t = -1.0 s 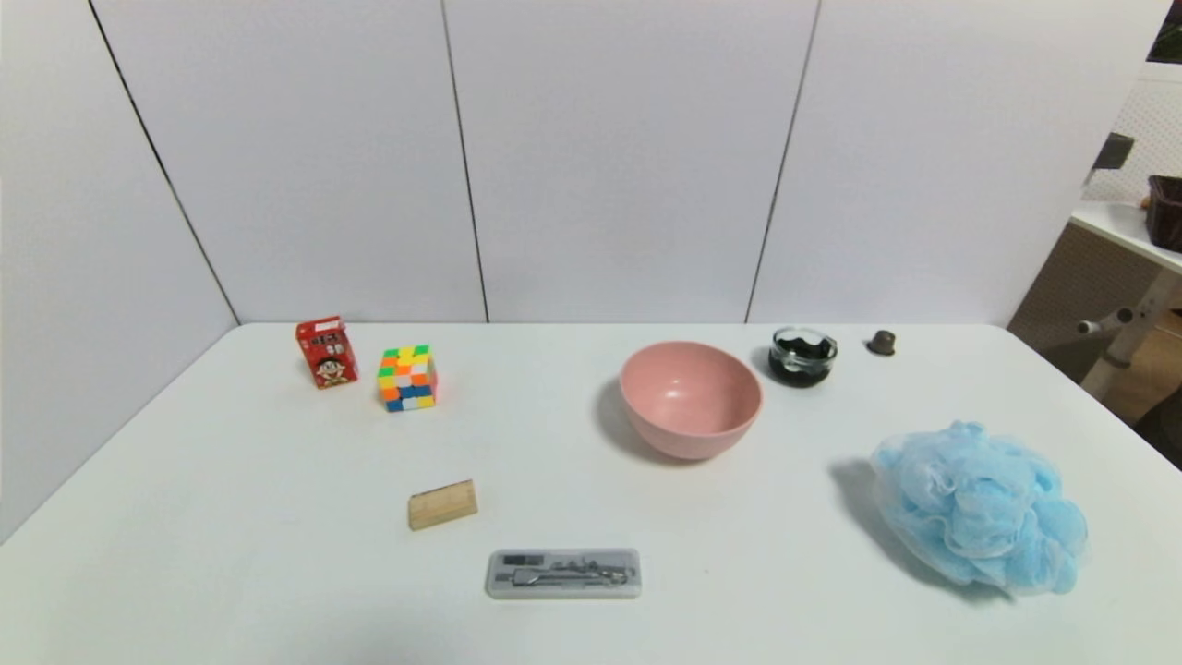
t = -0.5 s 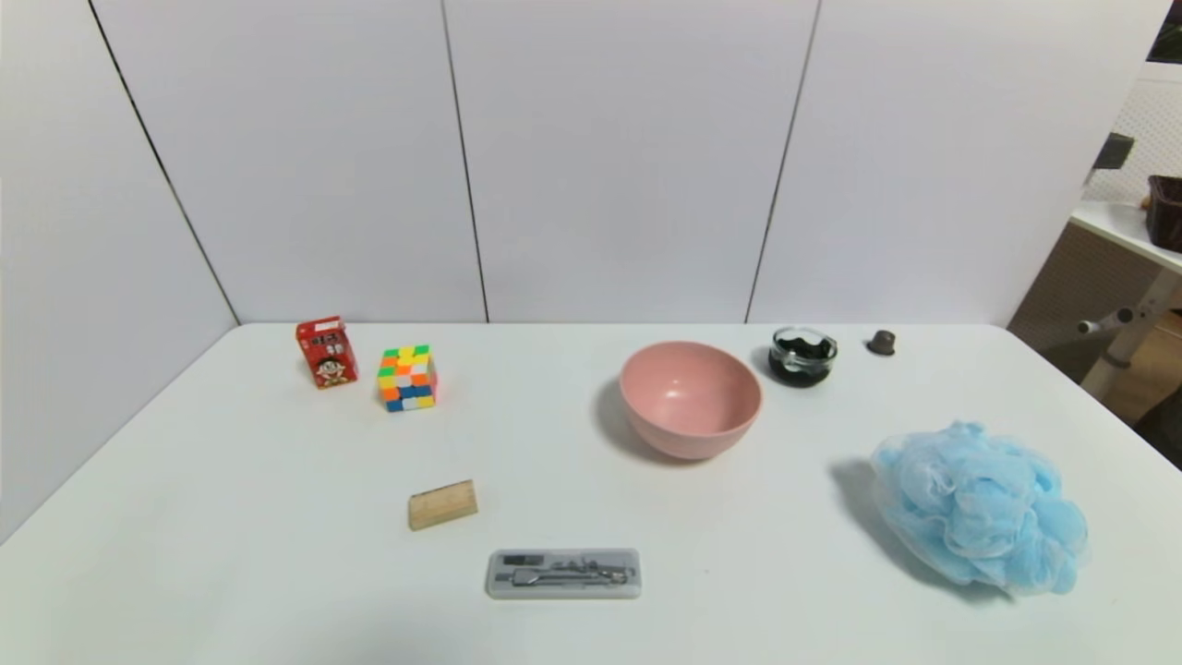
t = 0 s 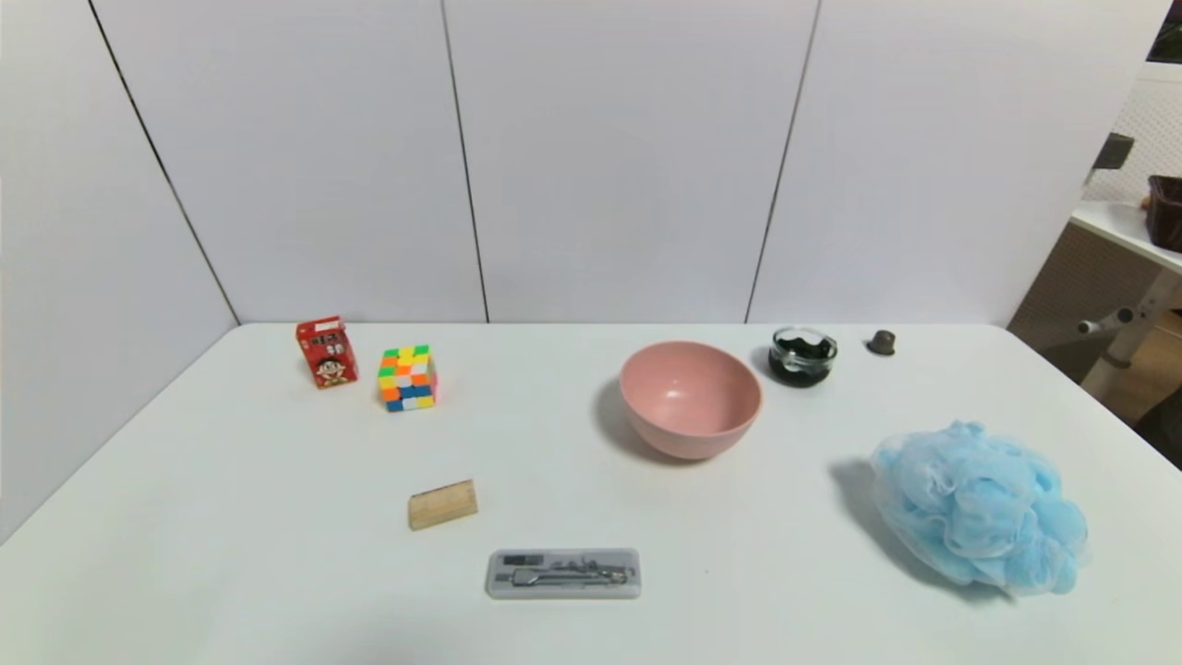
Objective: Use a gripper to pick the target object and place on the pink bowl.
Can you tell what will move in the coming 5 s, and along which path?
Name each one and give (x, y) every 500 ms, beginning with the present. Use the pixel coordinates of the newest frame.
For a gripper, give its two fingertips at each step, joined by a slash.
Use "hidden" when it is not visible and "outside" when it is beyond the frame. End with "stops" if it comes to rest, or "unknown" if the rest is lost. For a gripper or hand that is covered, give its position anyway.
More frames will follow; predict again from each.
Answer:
blue bath loofah: (979, 508) (979, 508) (979, 508) (979, 508) (973, 504) (966, 500) (958, 491) (937, 450) (916, 408) (824, 377) (731, 345)
black robot gripper: outside outside (1029, 373)/(1140, 344) (961, 462)/(1086, 394) (938, 483)/(1043, 419) (917, 499)/(1002, 443) (898, 508)/(964, 459) (892, 470)/(951, 424) (885, 432)/(938, 390) (800, 402)/(848, 363) (715, 372)/(758, 336)

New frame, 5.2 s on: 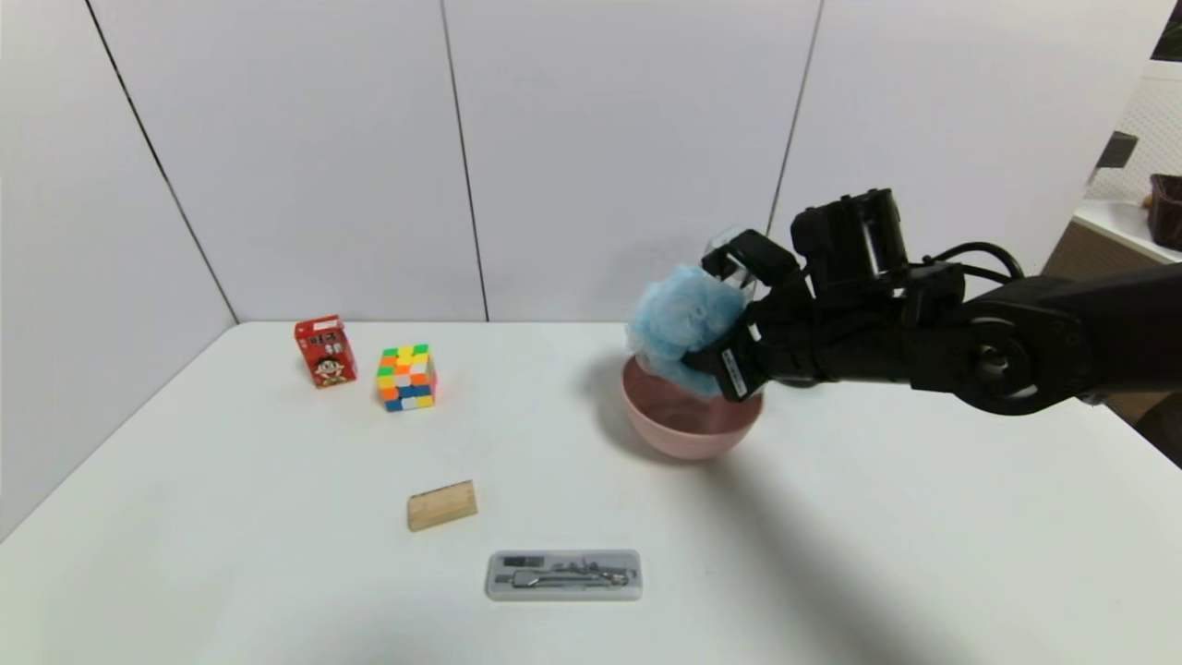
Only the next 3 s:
blue bath loofah: (694, 332) (691, 352) (687, 371) (686, 380) stops
black robot gripper: (682, 360)/(722, 325) (678, 363)/(726, 320) (675, 366)/(730, 316) (731, 354)/(802, 295) (922, 378)/(1015, 314) outside outside

